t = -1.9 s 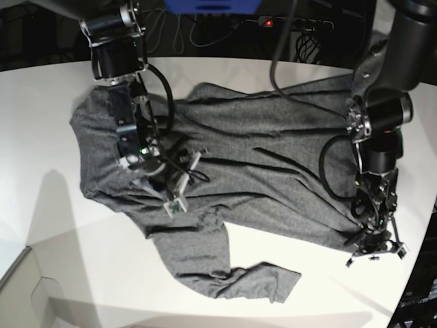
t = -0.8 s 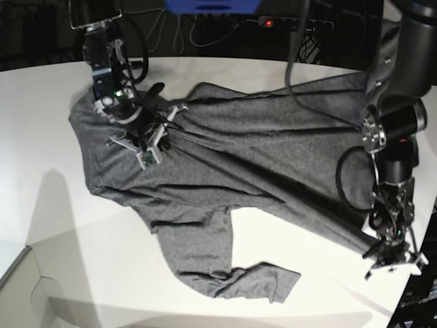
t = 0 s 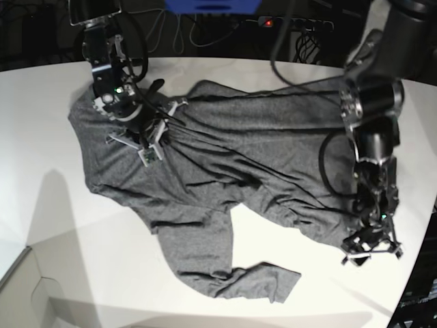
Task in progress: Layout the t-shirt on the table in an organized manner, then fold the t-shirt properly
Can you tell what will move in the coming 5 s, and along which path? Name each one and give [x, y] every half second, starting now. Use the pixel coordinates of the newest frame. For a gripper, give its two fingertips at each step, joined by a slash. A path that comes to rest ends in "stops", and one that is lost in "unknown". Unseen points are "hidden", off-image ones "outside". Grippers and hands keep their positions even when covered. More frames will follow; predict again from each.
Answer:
grey long-sleeved t-shirt: [231, 171] [229, 170] [231, 169] [234, 167] [234, 168] [235, 169] [236, 170] [236, 170] [241, 170] stops
robot's left gripper: [368, 253]/[354, 267] [360, 194]/[346, 206] [382, 171]/[370, 184] [386, 164]/[374, 177] [386, 164]/[374, 177] [386, 164]/[374, 177] [386, 163]/[373, 176] [386, 159]/[374, 172] [395, 157]/[384, 171] [398, 185]/[385, 198] [370, 210]/[358, 223]
robot's right gripper: [166, 135]/[164, 136] [162, 161]/[160, 162] [208, 173]/[198, 182] [244, 181]/[231, 196] [248, 184]/[236, 198] [234, 204]/[233, 205] [222, 234]/[221, 234] [223, 247]/[204, 255] [252, 187]/[236, 200] [234, 178]/[217, 191] [225, 162]/[208, 176]

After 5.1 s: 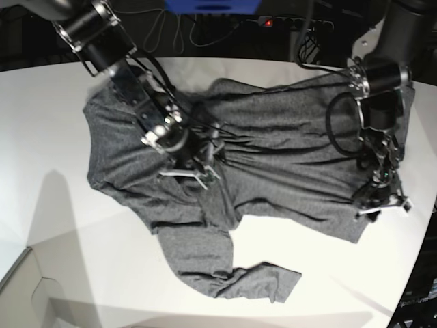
robot's left gripper: [382, 206]/[370, 221] [391, 229]/[378, 243] [316, 228]/[298, 234] [348, 221]/[329, 227] [378, 210]/[361, 217] [368, 247]/[348, 253] [344, 211]/[344, 211] [365, 204]/[365, 204] [360, 230]/[360, 231] [379, 209]/[379, 209] [379, 207]/[379, 207]
robot's right gripper: [219, 157]/[203, 171] [212, 158]/[195, 172] [212, 176]/[194, 190] [207, 164]/[190, 177] [208, 165]/[190, 179] [208, 167]/[191, 181] [208, 167]/[191, 181] [208, 167]/[190, 180] [203, 182]/[184, 195] [174, 209]/[173, 210] [143, 225]/[142, 225]

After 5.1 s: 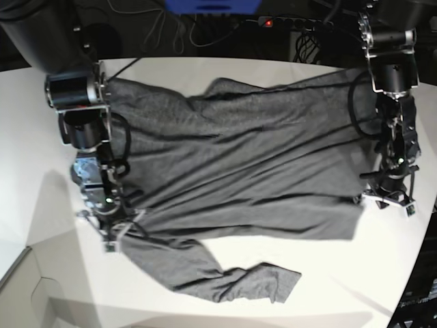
grey long-sleeved t-shirt: [230, 170] [223, 175] [223, 175] [224, 175] [227, 175] [230, 176] [232, 176] [234, 179] [236, 182] stops
robot's left gripper: [378, 207]/[378, 207] [357, 224]/[357, 224] [340, 212]/[340, 212] [360, 199]/[360, 199] [322, 209]/[322, 209] [352, 205]/[352, 205] [385, 201]/[385, 201] [373, 220]/[373, 220] [338, 202]/[337, 202] [354, 217]/[354, 217] [362, 244]/[362, 244]
robot's right gripper: [122, 227]/[121, 227] [113, 245]/[112, 245] [115, 237]/[114, 237] [93, 216]/[92, 216] [94, 210]/[93, 210] [90, 209]/[89, 209] [99, 184]/[98, 184] [95, 200]/[94, 199] [110, 228]/[109, 228] [105, 202]/[104, 202] [107, 172]/[106, 172]

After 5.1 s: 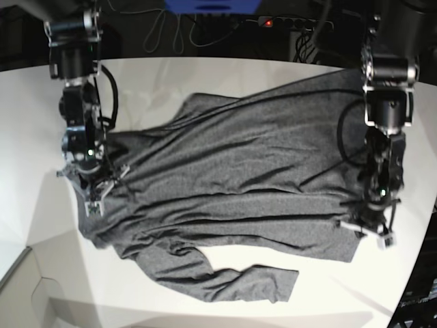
grey long-sleeved t-shirt: [236, 186] [236, 186] [236, 186] [235, 186] [235, 186] [233, 185] [230, 182] [229, 179] [228, 178] stops
robot's left gripper: [357, 237]/[357, 237] [355, 198]/[355, 198] [367, 220]/[367, 220] [371, 250]/[371, 250] [364, 196]/[364, 196] [361, 176]/[361, 176] [366, 198]/[366, 198] [371, 223]/[370, 223] [371, 214]/[370, 214] [357, 165]/[357, 165] [366, 184]/[366, 184]
robot's right gripper: [106, 182]/[105, 182] [104, 207]/[103, 207] [112, 161]/[111, 161] [119, 141]/[116, 141] [185, 116]/[167, 121] [201, 109]/[179, 116] [191, 96]/[190, 97] [186, 79]/[185, 80] [183, 83]/[182, 84] [185, 81]/[184, 82] [181, 73]/[180, 74]

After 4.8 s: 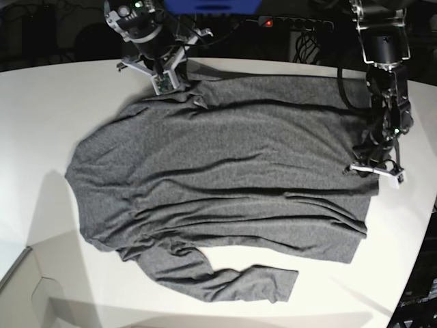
robot's left gripper: [360, 174]/[360, 174] [377, 202]/[377, 202] [364, 181]/[364, 181] [362, 125]/[360, 125] [374, 100]/[356, 108] [368, 86]/[351, 93] [363, 86]/[362, 87] [387, 88]/[386, 88] [391, 89]/[390, 89] [404, 94]/[403, 94] [408, 94]/[408, 95]
robot's right gripper: [184, 75]/[183, 76] [180, 68]/[179, 69] [178, 62]/[176, 63] [180, 64]/[179, 65] [180, 65]/[179, 65] [180, 65]/[179, 66] [180, 68]/[179, 69] [177, 66]/[176, 67] [173, 58]/[172, 59] [186, 54]/[176, 58] [183, 77]/[172, 82]

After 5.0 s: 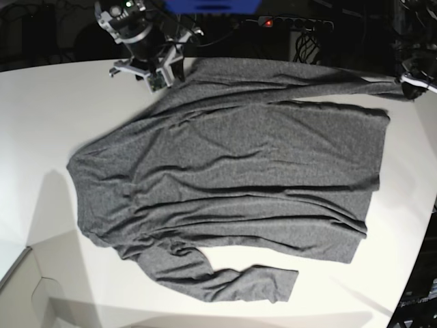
grey long-sleeved t-shirt: [229, 171] [229, 171] [229, 171] [229, 171] [229, 171] [229, 171] [229, 171] [229, 171] [231, 170] [229, 175] [227, 187]
robot's left gripper: [408, 94]/[408, 95] [408, 94]/[407, 94] [408, 95]/[407, 95] [408, 96]/[407, 96] [409, 99]/[408, 100] [409, 102]/[408, 102] [409, 102]/[408, 102] [406, 100]/[405, 100] [407, 103]/[406, 103] [407, 105]/[406, 105] [404, 131]/[403, 132]
robot's right gripper: [183, 77]/[172, 82] [173, 116]/[153, 127] [187, 104]/[170, 117] [186, 107]/[169, 120] [184, 108]/[178, 113] [177, 116]/[176, 117] [183, 109]/[173, 117] [183, 105]/[166, 119] [197, 92]/[184, 107] [170, 119]/[169, 120] [153, 141]/[152, 142]

